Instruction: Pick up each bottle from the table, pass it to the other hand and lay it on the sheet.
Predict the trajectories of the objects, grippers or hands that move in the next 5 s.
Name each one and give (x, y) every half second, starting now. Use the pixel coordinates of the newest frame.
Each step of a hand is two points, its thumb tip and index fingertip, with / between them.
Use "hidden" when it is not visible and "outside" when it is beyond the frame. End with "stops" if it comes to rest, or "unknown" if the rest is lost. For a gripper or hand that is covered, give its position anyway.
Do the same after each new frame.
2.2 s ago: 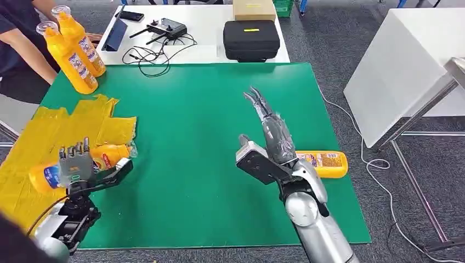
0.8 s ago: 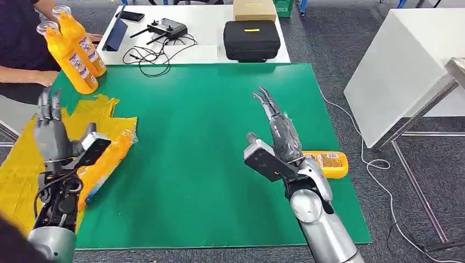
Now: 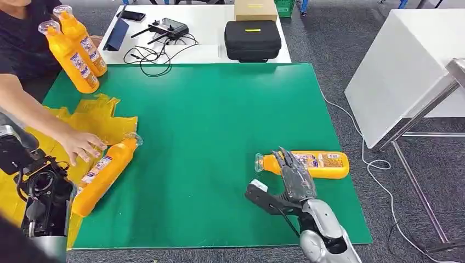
orange detergent bottle: (104, 177) (67, 143) (47, 118) (49, 85) (51, 52) (54, 46) (56, 47) (57, 48) stops
orange detergent bottle: (304, 164) (304, 164) (304, 164) (304, 164) (304, 164) (300, 156) (295, 150) (292, 150) (289, 150) stops
left robot hand: (33, 141)/(1, 115) (31, 142)/(0, 116) (31, 143)/(0, 115) (29, 145)/(0, 120) (26, 148)/(0, 126) (24, 124)/(0, 123) (25, 103)/(0, 118) (30, 98)/(0, 112) (36, 93)/(0, 106) (40, 89)/(0, 102) (38, 88)/(0, 102)
right robot hand: (266, 190)/(273, 151) (270, 198)/(278, 163) (299, 167)/(307, 122) (314, 168)/(323, 130) (329, 169)/(340, 139) (325, 161)/(335, 131) (318, 155)/(326, 127) (313, 157)/(319, 130) (308, 159)/(312, 134) (305, 160)/(308, 137) (305, 160)/(307, 136)
human hand on the left: (74, 165)/(89, 161) (38, 107)/(48, 108) (15, 112)/(31, 113) (33, 86)/(46, 91) (51, 61)/(61, 69) (55, 71)/(59, 81) (55, 83)/(54, 94) outside outside outside outside

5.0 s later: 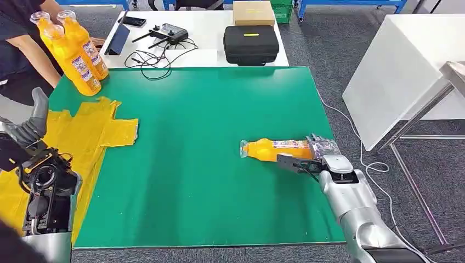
orange detergent bottle: (286, 150) (286, 150) (286, 150) (277, 148) (259, 135) (250, 112) (231, 92) (186, 76) (131, 73) (102, 89) (93, 119)
left robot hand: (38, 88)/(0, 102) (35, 88)/(0, 102) (32, 84)/(0, 98) (40, 85)/(1, 90) (57, 94)/(21, 84) (72, 107)/(65, 94) (99, 112)/(106, 96) (141, 112)/(147, 95) (158, 107)/(152, 87) (136, 122)/(131, 97) (121, 148)/(125, 116)
right robot hand: (305, 160)/(307, 136) (305, 160)/(306, 136) (305, 161)/(306, 140) (297, 159)/(298, 139) (283, 153)/(283, 129) (275, 140)/(275, 108) (258, 126)/(255, 89) (213, 119)/(218, 81) (163, 126)/(175, 90) (142, 145)/(154, 109) (133, 170)/(142, 132)

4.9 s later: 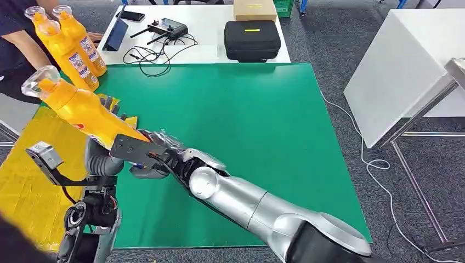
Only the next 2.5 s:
orange detergent bottle: (91, 118) (102, 121) (107, 115) (66, 111) (61, 126) (68, 146)
left robot hand: (120, 147)/(124, 115) (128, 150)/(130, 118) (138, 138)/(134, 115) (101, 123)/(85, 112) (90, 135)/(72, 120) (88, 154)/(71, 130)
right robot hand: (132, 170)/(141, 131) (139, 171)/(147, 134) (137, 171)/(147, 126) (173, 137)/(177, 102) (203, 126)/(202, 90) (229, 124)/(224, 82)

